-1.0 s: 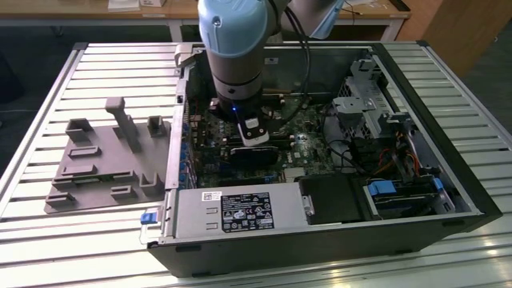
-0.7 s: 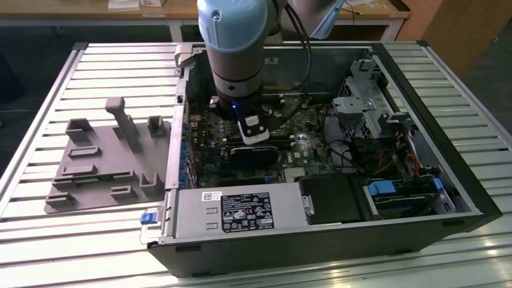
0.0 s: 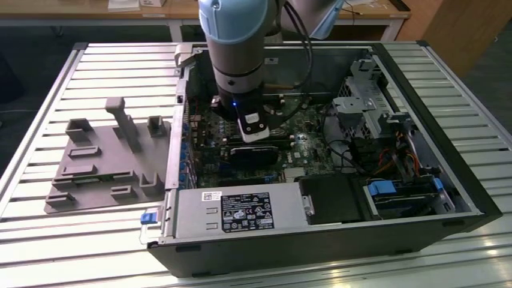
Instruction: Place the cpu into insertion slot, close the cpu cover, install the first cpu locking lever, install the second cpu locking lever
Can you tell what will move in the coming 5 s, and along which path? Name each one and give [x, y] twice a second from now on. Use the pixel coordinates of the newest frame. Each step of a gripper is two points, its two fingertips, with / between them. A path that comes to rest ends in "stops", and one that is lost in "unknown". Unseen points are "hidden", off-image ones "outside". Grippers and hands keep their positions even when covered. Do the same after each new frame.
gripper: [246, 132]/[246, 132] [250, 132]/[250, 132] [254, 130]/[254, 130] [256, 129]/[256, 129] [259, 129]/[259, 129] [260, 128]/[260, 128] [260, 125]/[260, 125] stops

